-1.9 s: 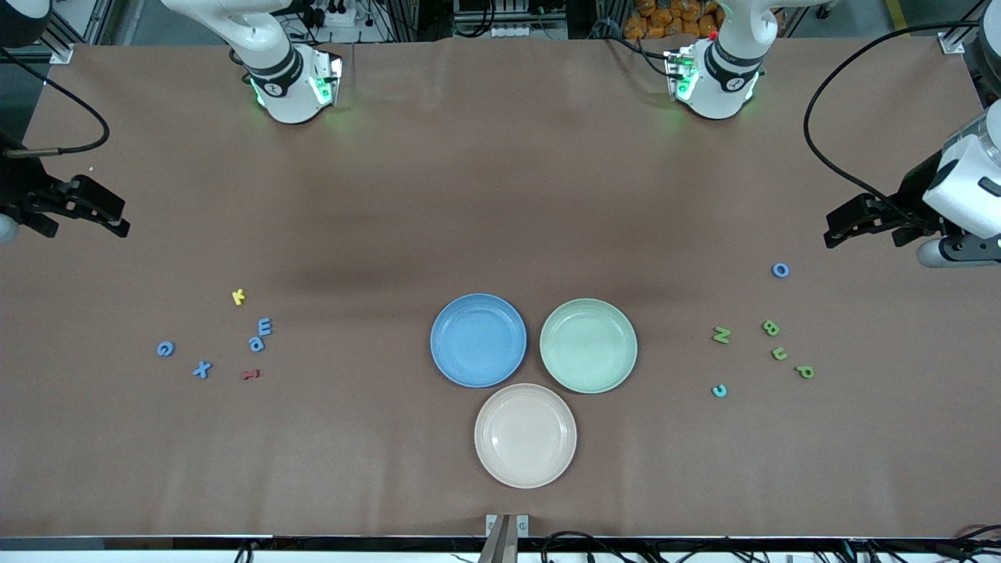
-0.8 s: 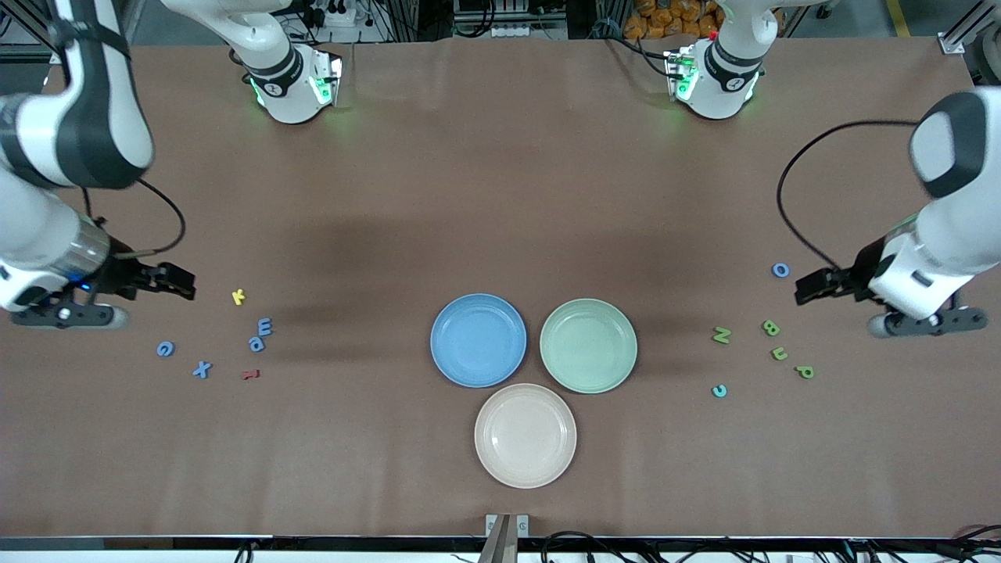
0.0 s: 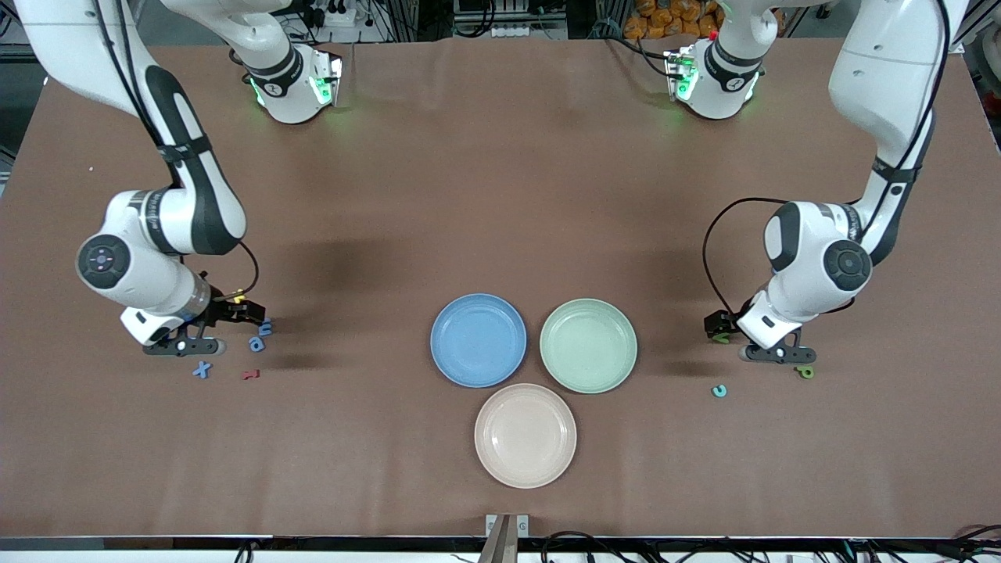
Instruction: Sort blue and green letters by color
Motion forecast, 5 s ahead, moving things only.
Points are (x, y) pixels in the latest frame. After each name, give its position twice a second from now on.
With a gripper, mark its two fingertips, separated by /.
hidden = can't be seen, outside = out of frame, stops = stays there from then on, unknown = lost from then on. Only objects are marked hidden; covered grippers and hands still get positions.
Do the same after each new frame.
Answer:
green letter N: (721, 335) (721, 335) (721, 335) (721, 335) (712, 336) (663, 335) (602, 334) (596, 342) stops
robot's left gripper: (710, 334)/(751, 337) (708, 330)/(747, 339) (709, 331)/(739, 339) (715, 335)/(729, 339) (719, 343)/(735, 346) (647, 332)/(663, 332) (591, 336)/(606, 335) (602, 348)/(642, 343) (684, 354)/(727, 346) (755, 348)/(794, 333) (753, 341)/(789, 326)
robot's right gripper: (216, 322)/(259, 321) (240, 321)/(280, 315) (248, 324)/(288, 315) (245, 327)/(284, 318) (244, 330)/(282, 321) (258, 331)/(273, 328) (265, 331)/(276, 329) (304, 335)/(315, 335) (379, 326)/(390, 329) (427, 326)/(436, 333) (449, 322)/(459, 333)

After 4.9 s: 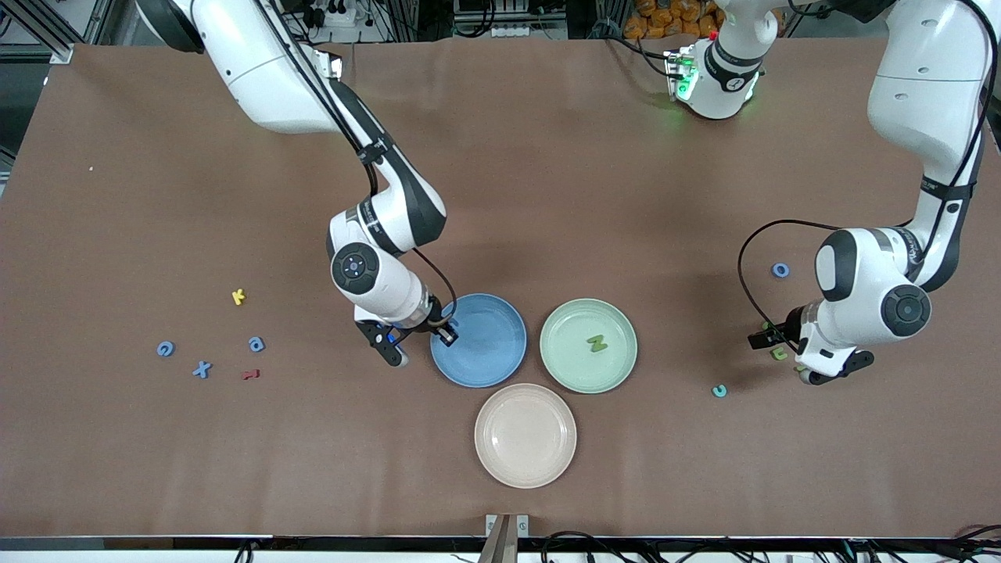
green letter B: (770, 327) (770, 327) (770, 327) hidden hidden hidden hidden hidden (608, 330) stops
robot's left gripper: (753, 340)/(789, 325) (752, 340)/(787, 326) (756, 336)/(774, 329) (763, 336)/(774, 332) (759, 348)/(771, 345) (672, 343)/(684, 338) (600, 336)/(611, 330) (606, 346)/(640, 331) (663, 360)/(703, 345) (741, 364)/(783, 352) (767, 359)/(808, 350)
robot's right gripper: (445, 324)/(453, 333) (441, 315)/(467, 343) (344, 347)/(381, 360) (273, 362)/(314, 358) (244, 358)/(284, 346) (237, 357)/(276, 341) (237, 354)/(276, 338) (244, 350)/(269, 339) (252, 346)/(263, 342) (285, 347)/(297, 345) (333, 342)/(345, 341)

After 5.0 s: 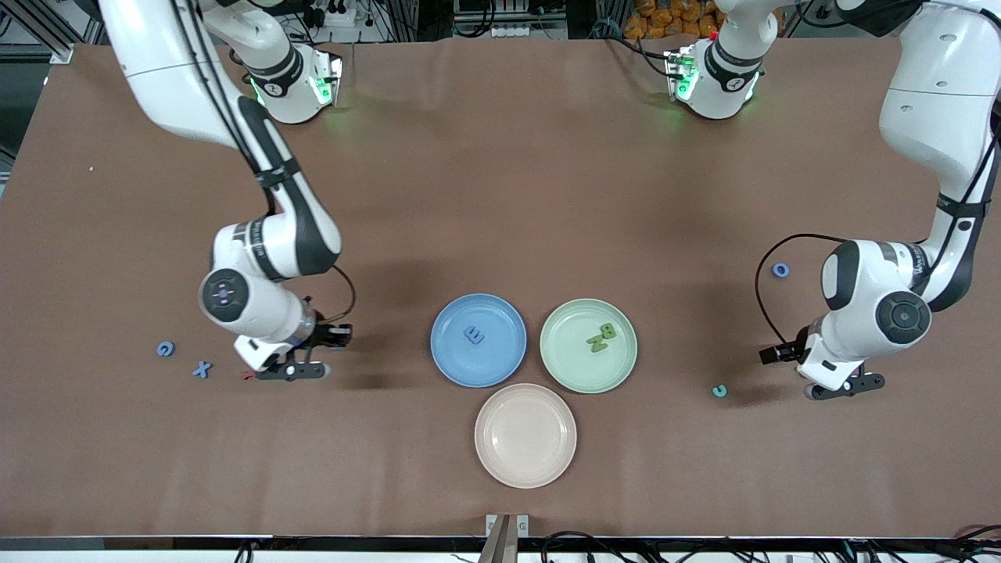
robot's left gripper: (767, 359)/(808, 350) (761, 360)/(800, 352) (763, 357)/(795, 350) (773, 359)/(785, 356) (736, 368)/(748, 365) (638, 351)/(649, 346) (595, 340)/(611, 332) (620, 351)/(658, 335) (711, 367)/(754, 357) (775, 356)/(820, 356) (794, 359)/(837, 364)
robot's right gripper: (333, 342)/(345, 341) (411, 322)/(421, 326) (435, 313)/(457, 327) (367, 330)/(406, 343) (282, 353)/(324, 353) (200, 367)/(243, 362) (170, 368)/(208, 379) (173, 361)/(207, 376) (183, 361)/(217, 376) (190, 360)/(219, 373) (198, 367)/(209, 371)

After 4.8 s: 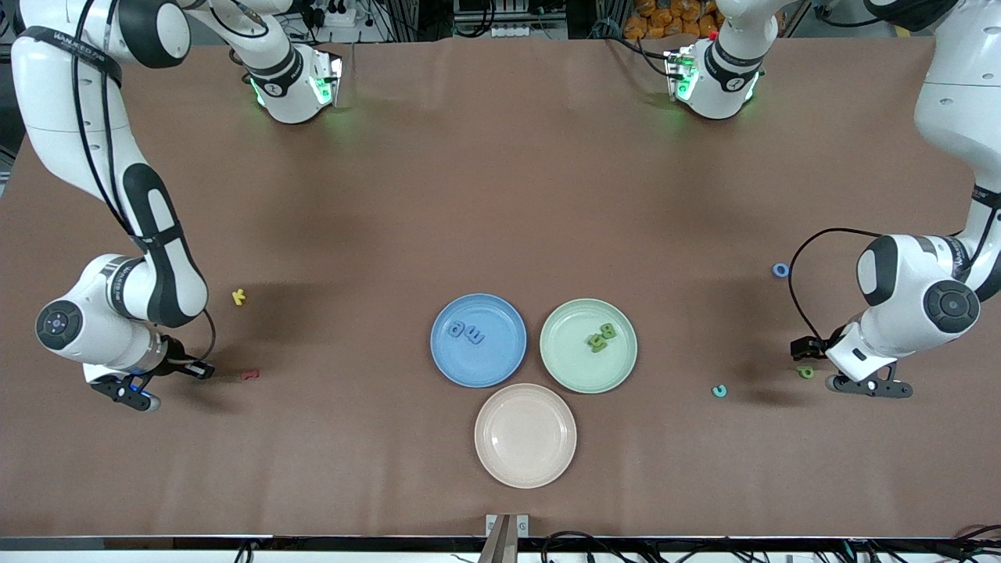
green letter P: (804, 372) (804, 372) (804, 372) (804, 372) (804, 372) hidden hidden hidden hidden (615, 352) (615, 352)
robot's left gripper: (797, 358)/(841, 362) (786, 360)/(829, 366) (781, 364)/(823, 370) (787, 370)/(818, 374) (796, 375)/(813, 377) (757, 384)/(774, 384) (659, 367)/(676, 365) (609, 352)/(625, 347) (599, 351)/(629, 341) (657, 369)/(698, 358) (712, 375)/(754, 367)
robot's right gripper: (198, 366)/(210, 371) (216, 366)/(226, 371) (292, 364)/(301, 371) (388, 341)/(396, 350) (457, 326)/(463, 337) (454, 318)/(469, 353) (372, 341)/(398, 373) (266, 360)/(299, 382) (197, 354)/(236, 365) (167, 341)/(209, 346) (130, 338)/(174, 340)

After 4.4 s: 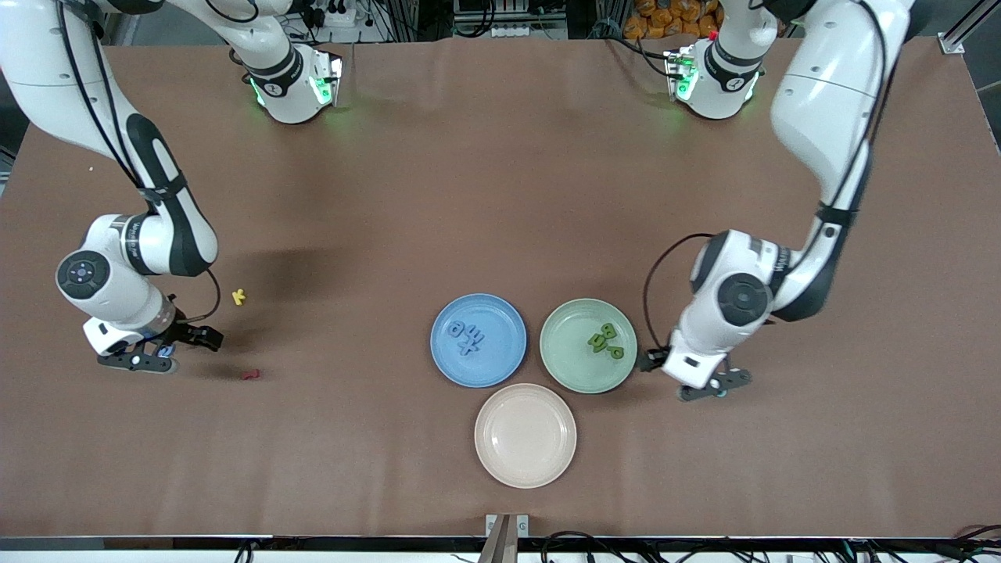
robot's left gripper: (646, 367)/(687, 355) (709, 374)/(752, 367) (780, 363)/(828, 359) (820, 281)/(874, 276) (858, 229)/(921, 223) (874, 216)/(940, 212) (849, 215)/(916, 214) (849, 213)/(915, 213) (844, 214)/(911, 215) (841, 219)/(906, 220) (842, 223)/(907, 223)
robot's right gripper: (172, 342)/(214, 348) (129, 338)/(173, 340) (136, 341)/(180, 343) (141, 341)/(183, 341) (139, 345)/(179, 345) (149, 348)/(188, 348) (156, 351)/(172, 351) (169, 352)/(184, 352) (236, 365)/(250, 368) (354, 346)/(366, 355) (444, 353)/(451, 366)

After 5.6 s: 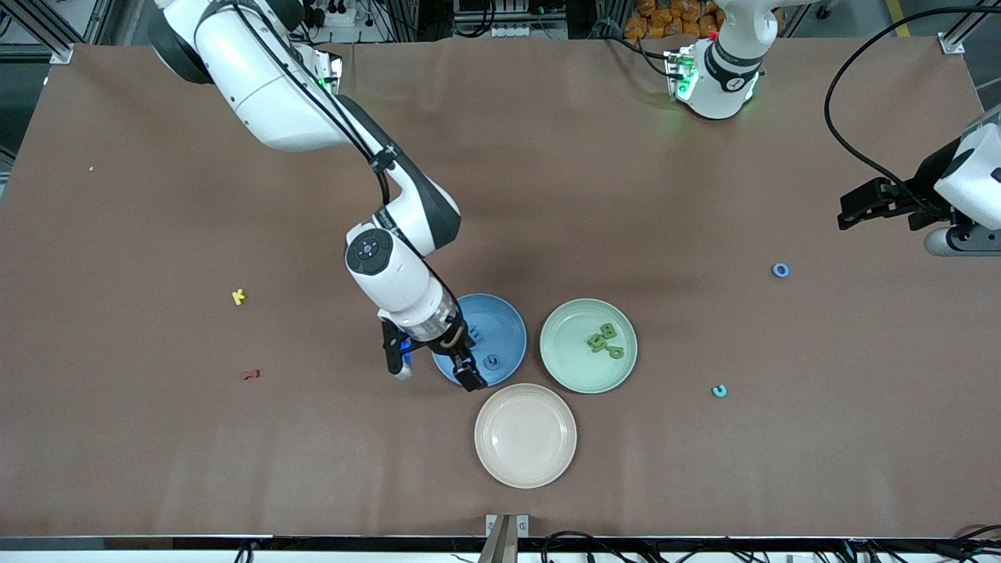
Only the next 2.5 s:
robot's right gripper: (471, 348)/(482, 385) (403, 352)/(430, 383) (310, 360)/(347, 380) (259, 321)/(302, 331) (196, 280)/(248, 286) (126, 247)/(186, 247)

